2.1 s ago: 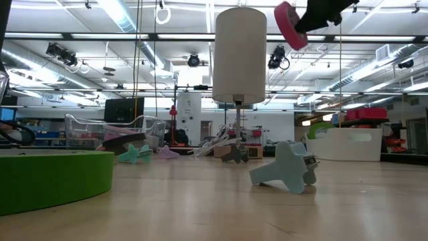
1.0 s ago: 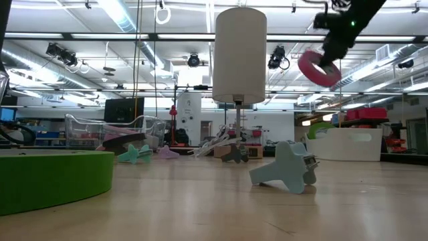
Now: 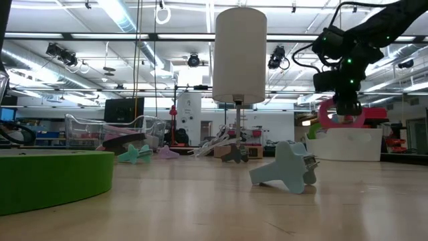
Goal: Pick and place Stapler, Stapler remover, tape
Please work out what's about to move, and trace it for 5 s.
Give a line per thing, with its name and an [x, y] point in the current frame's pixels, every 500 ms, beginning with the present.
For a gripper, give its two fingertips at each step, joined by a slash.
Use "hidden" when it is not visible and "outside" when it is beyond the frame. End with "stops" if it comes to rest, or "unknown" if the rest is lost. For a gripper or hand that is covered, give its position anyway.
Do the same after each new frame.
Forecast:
pink tape roll: [342, 118] [341, 124] [340, 129] [340, 134] [343, 137] stops
robot's right gripper: [338, 107]/[337, 103] [337, 121]/[336, 116] [338, 124]/[336, 113] [335, 125]/[334, 113] [336, 135]/[334, 124] [338, 136]/[336, 125] [342, 128]/[340, 120] [323, 103]/[324, 99] [304, 87]/[302, 89] [294, 74]/[290, 78] [281, 62]/[275, 70]

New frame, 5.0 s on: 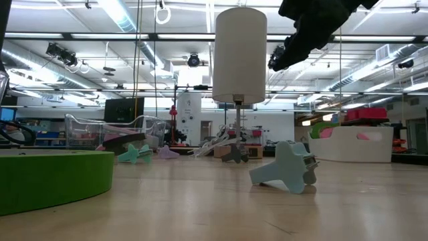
robot's right gripper: [281, 62]/[275, 70] [296, 52]/[281, 63] [269, 70]/[267, 79] [258, 84]/[264, 96] [249, 84]/[255, 93] [241, 102]/[249, 108] [244, 107]/[251, 113] [246, 99]/[251, 106] [240, 87]/[245, 94] [240, 87]/[245, 94] [247, 87]/[250, 93]

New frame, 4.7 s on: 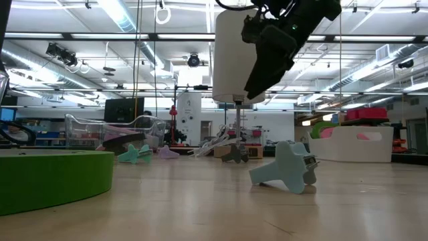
green tape roll: [37, 181] [37, 181] [37, 181] [37, 181] [37, 181] [37, 181] [37, 181] [37, 181] [37, 181] [37, 181] [38, 154]
robot's left gripper: outside outside outside outside outside outside [144, 31]/outside [118, 64]/[73, 21] [102, 141]/[39, 126] [95, 175]/[36, 181] [77, 171]/[57, 171]
robot's right gripper: [246, 91]/[249, 97] [252, 72]/[253, 82] [272, 23]/[270, 44] [271, 37]/[270, 54] [266, 68]/[265, 79] [268, 64]/[268, 72] [288, 17]/[278, 43] outside/[288, 25] [298, 4]/[291, 30] stops

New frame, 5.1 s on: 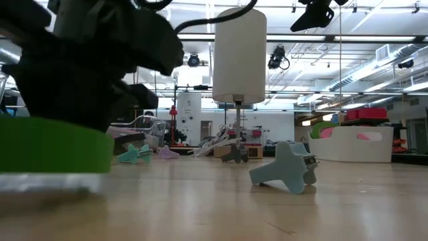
green tape roll: [39, 147] [84, 79] [201, 39] hidden hidden hidden hidden hidden hidden hidden hidden
robot's left gripper: [75, 167]/[55, 166] [138, 103]/[127, 101] [209, 50]/[207, 50] outside outside outside outside outside outside outside outside
robot's right gripper: [299, 5]/[292, 31] [296, 11]/[293, 32] outside/[305, 16] outside outside outside outside outside outside outside outside

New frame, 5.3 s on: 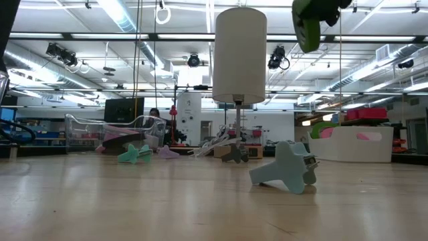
green tape roll: [306, 23] [324, 69] [340, 99] [343, 111] [346, 128] [349, 133] stops
robot's left gripper: outside outside outside outside outside outside outside [200, 12]/outside [207, 32]/[206, 19] [217, 50]/[216, 38] [168, 64]/[159, 55]
robot's right gripper: [299, 19]/[298, 24] [313, 72]/[314, 73] [330, 108]/[332, 107] [331, 120]/[334, 119] [328, 120]/[337, 118] [309, 111]/[323, 113] [282, 67]/[286, 86] [284, 70]/[287, 88] [286, 73]/[289, 91] stops

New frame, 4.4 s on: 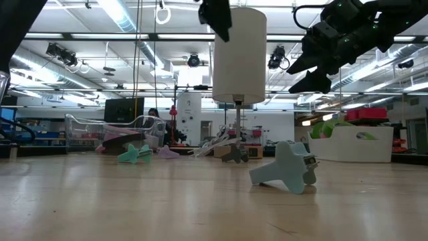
mint green staple remover: [135, 155] [135, 155] [135, 155] [135, 155] [135, 155] [135, 155] [135, 155] [135, 155] [137, 147] [142, 129] [147, 111]
robot's left gripper: [225, 40]/[227, 28] [175, 63]/[166, 53] [144, 81]/[133, 78] [157, 84]/[141, 81] [172, 87]/[165, 86] [158, 118]/[142, 117] [150, 130]/[124, 131] [151, 145]/[125, 150] [148, 157]/[124, 163] [142, 159]/[130, 161] [159, 123]/[154, 123]

